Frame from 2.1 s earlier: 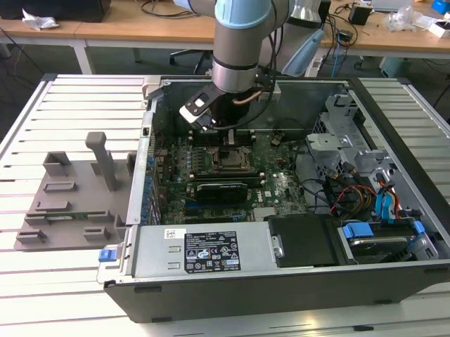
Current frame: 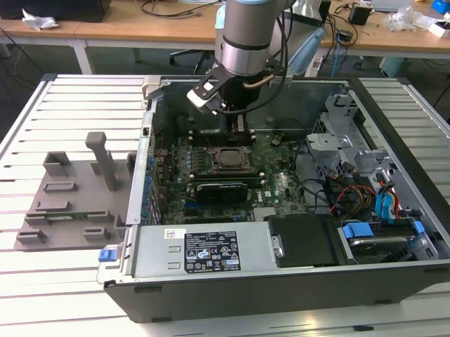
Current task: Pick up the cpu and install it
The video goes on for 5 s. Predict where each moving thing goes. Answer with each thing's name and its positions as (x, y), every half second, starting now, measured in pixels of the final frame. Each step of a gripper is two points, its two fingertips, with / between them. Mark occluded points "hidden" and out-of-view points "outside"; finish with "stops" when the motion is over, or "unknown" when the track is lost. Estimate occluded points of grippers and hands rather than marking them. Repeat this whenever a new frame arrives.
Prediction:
gripper: (230, 147)/(230, 146) (231, 143)/(231, 143) (231, 138)/(231, 138) (232, 133)/(232, 133) (232, 128)/(232, 128) stops

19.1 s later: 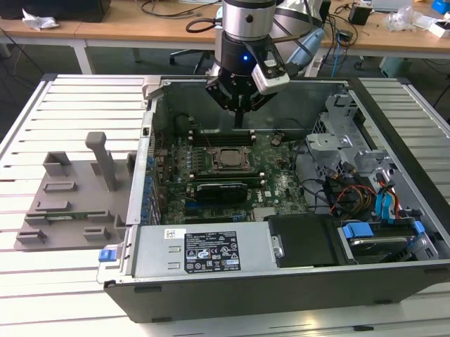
gripper: (238, 126)/(238, 126) (238, 126)/(238, 126) (237, 127)/(237, 126) (237, 127)/(237, 127) (233, 127)/(233, 127) (229, 127)/(229, 127) (225, 127)/(225, 127) (222, 127)/(222, 127) (218, 127)/(218, 127) (214, 128)/(214, 128) (211, 128)/(210, 128)

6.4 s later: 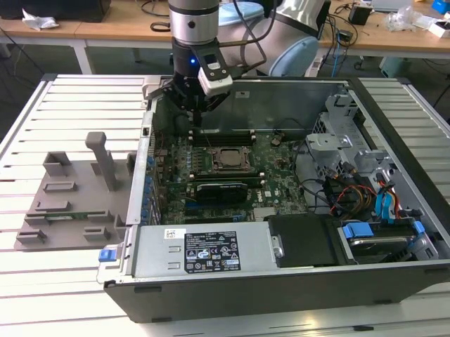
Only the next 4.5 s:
gripper: (198, 126)/(198, 126) (196, 126)/(196, 126) (196, 128)/(196, 128) (199, 129)/(199, 129) (205, 129)/(205, 129) (208, 129)/(208, 129) (209, 129)/(209, 129) (209, 129)/(209, 129) (210, 129)/(210, 129) (214, 130)/(214, 130)

